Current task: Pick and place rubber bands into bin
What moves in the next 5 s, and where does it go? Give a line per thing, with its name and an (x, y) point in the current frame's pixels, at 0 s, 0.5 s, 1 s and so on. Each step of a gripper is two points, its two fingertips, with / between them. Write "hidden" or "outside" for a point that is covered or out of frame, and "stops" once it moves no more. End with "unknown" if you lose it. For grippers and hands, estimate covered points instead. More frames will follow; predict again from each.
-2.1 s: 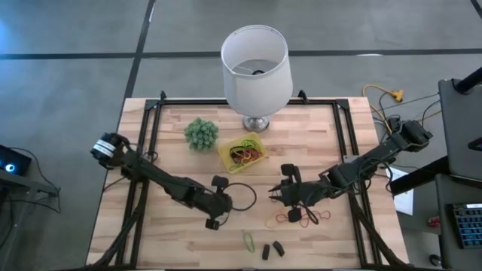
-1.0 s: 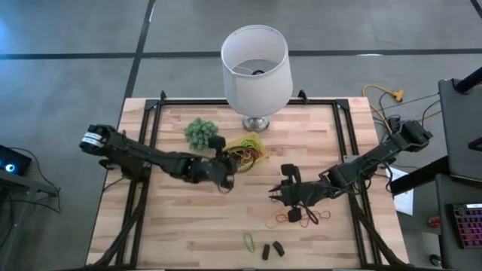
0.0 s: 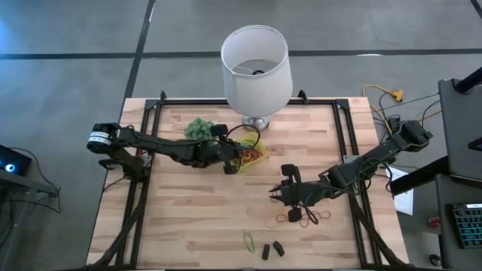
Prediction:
thin dark rubber band: (276, 193) (276, 193) (276, 193) (276, 193) (276, 193) (276, 193) (275, 193) (267, 186) (257, 160) (251, 144) (250, 145)
robot's left gripper: (239, 143)/(239, 143) (238, 142)/(239, 147) (237, 182)/(237, 187) (228, 214)/(227, 220) (223, 226)/(221, 231) stops
robot's right gripper: (270, 196)/(269, 192) (271, 195)/(271, 192) (281, 193)/(281, 189) (282, 185)/(283, 180) (281, 189)/(282, 181) (280, 189)/(281, 184) (280, 189)/(280, 189) (267, 185)/(267, 185) (256, 153)/(256, 153) (254, 137)/(254, 137) (251, 139)/(251, 138)

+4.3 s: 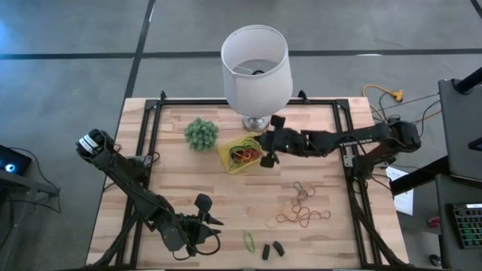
green rubber band: (249, 242) (249, 242) (249, 242) (249, 242) (249, 242) (249, 242) (249, 242) (249, 242) (247, 236) (245, 212) (243, 184)
robot's left gripper: (223, 225)/(221, 231) (223, 224)/(221, 230) (223, 223)/(221, 228) (232, 227)/(229, 232) (243, 232)/(240, 237) (250, 231)/(247, 236) (250, 230)/(248, 235) (248, 231)/(246, 235) (247, 229)/(247, 229) (244, 199)/(244, 199) (241, 155)/(241, 155)
robot's right gripper: (254, 139)/(254, 138) (252, 138)/(252, 138) (251, 142)/(252, 137) (258, 172)/(258, 165) (274, 199)/(273, 192) (280, 205)/(279, 199) stops

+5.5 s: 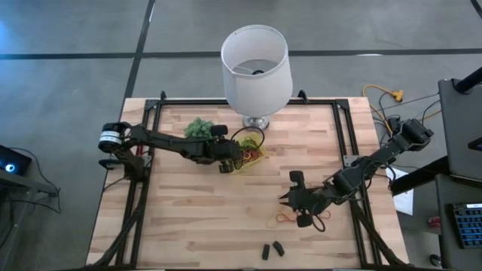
robot's left gripper: (231, 144)/(231, 144) (232, 142)/(233, 147) (228, 167)/(229, 173) (224, 194)/(223, 200) stops
robot's right gripper: (280, 202)/(280, 199) (280, 200)/(280, 197) (281, 208)/(281, 205) (287, 203)/(287, 201) (286, 206)/(286, 203) (287, 206)/(287, 204) (278, 210)/(278, 210) (259, 195)/(259, 195) (246, 153)/(246, 153) (251, 143)/(251, 143) (250, 149)/(250, 149)

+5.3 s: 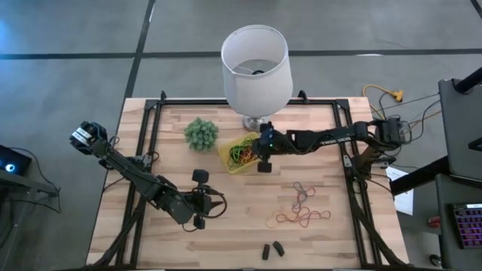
wide black rubber band: (279, 248) (279, 248) (279, 248) (279, 248) (279, 248) (279, 248) (279, 248) (279, 248) (279, 248) (278, 248) (275, 237)
robot's left gripper: (223, 194)/(223, 201) (224, 195)/(224, 201) (235, 207)/(235, 213) (258, 224)/(256, 229) (255, 240)/(251, 244) (249, 227)/(246, 232) (237, 215)/(235, 220) (233, 213)/(231, 219) stops
robot's right gripper: (251, 150)/(251, 149) (252, 163)/(252, 156) (268, 196)/(266, 190) (284, 220)/(283, 215) (292, 227)/(292, 223) (287, 242)/(286, 238) (282, 258)/(280, 249) (278, 255)/(278, 243) (279, 253)/(278, 241) (278, 254)/(278, 244) (277, 240)/(277, 239)

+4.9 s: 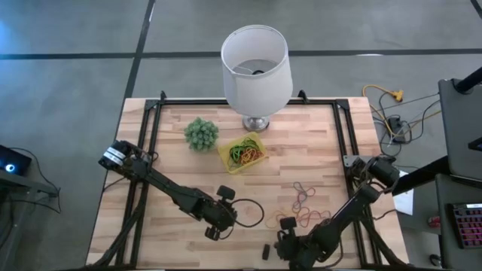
wide black rubber band: (278, 247) (264, 209) hidden hidden hidden (240, 151) stops
robot's left gripper: (232, 213)/(231, 219) (220, 205)/(219, 211) (213, 206)/(212, 211) (210, 204)/(210, 209) (211, 205)/(211, 211) (228, 213)/(227, 219) (240, 224)/(238, 230) (251, 229)/(248, 233) (230, 206)/(228, 211) (224, 201)/(223, 206) (222, 200)/(222, 205)
robot's right gripper: (278, 246)/(278, 245) (262, 196)/(262, 195) (248, 149)/(248, 149) (242, 147)/(242, 145) (242, 151)/(243, 142) (260, 173)/(260, 164) (276, 202)/(275, 192) (278, 228)/(276, 217) (271, 249)/(267, 239) (271, 251)/(267, 242) (266, 250)/(264, 244)

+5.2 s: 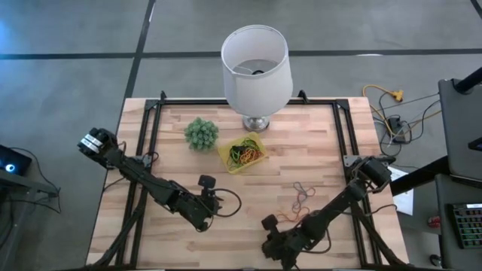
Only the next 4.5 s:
wide black rubber band: (266, 251) (252, 209) (244, 175) (238, 149) stops
robot's right gripper: (263, 245)/(263, 245) (251, 202)/(251, 202) (248, 162)/(248, 162) (250, 145)/(250, 144) (250, 151)/(252, 144) (274, 173)/(275, 166) (296, 197)/(296, 191) (297, 202)/(297, 198) stops

